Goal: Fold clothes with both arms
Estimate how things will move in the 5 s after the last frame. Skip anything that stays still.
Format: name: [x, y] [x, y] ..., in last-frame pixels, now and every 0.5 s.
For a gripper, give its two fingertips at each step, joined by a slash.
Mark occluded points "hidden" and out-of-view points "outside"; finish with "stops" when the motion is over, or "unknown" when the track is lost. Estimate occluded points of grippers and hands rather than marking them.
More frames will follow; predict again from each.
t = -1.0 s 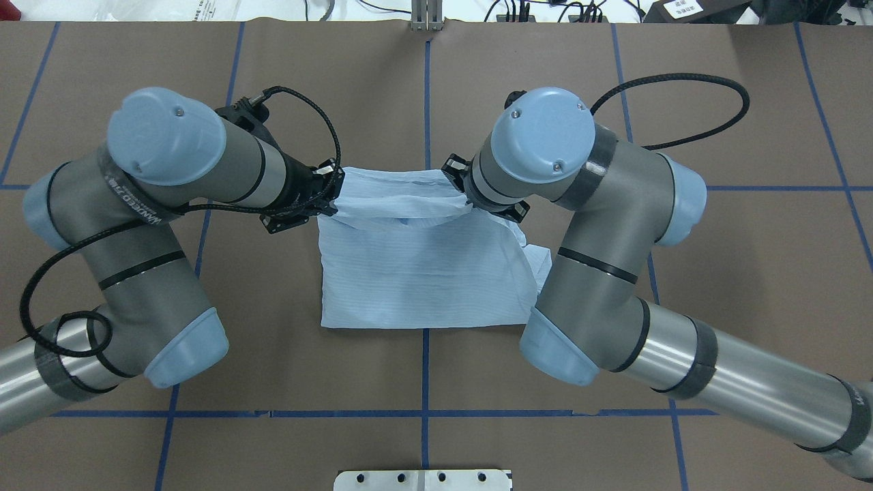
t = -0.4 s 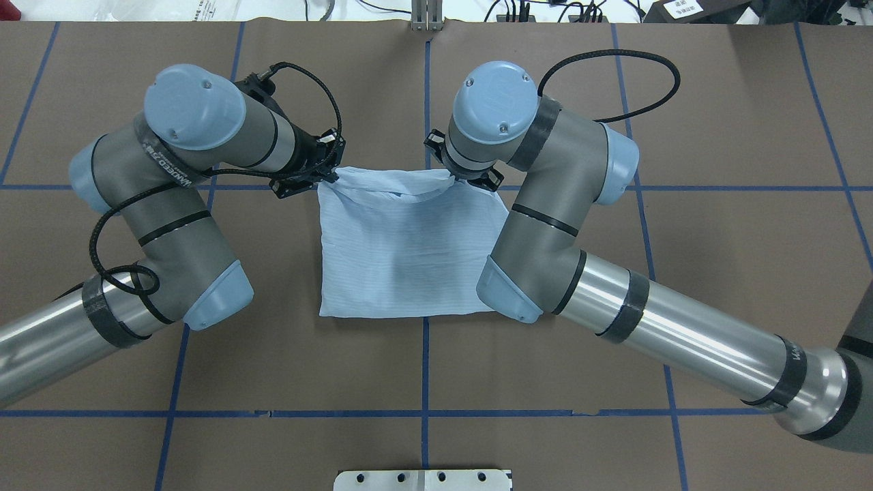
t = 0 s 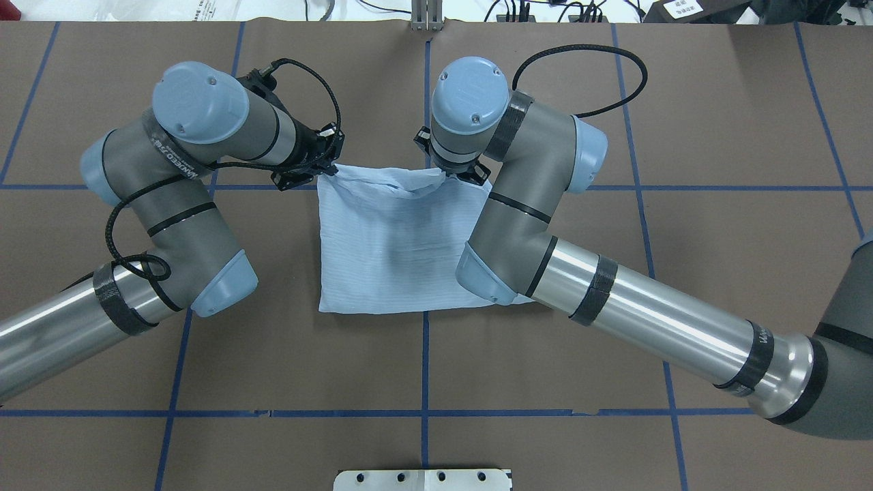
robot's left gripper: [332, 170]/[333, 169] [331, 170]/[332, 169] [306, 183]/[342, 153] [270, 161]/[313, 134] [148, 126]/[198, 112] outside/[32, 118] outside outside outside outside outside
robot's right gripper: [448, 171]/[449, 171] [452, 168]/[454, 169] [446, 142]/[478, 164] [457, 126]/[503, 147] [588, 90]/[638, 99] [750, 112]/[800, 105] outside outside outside stops

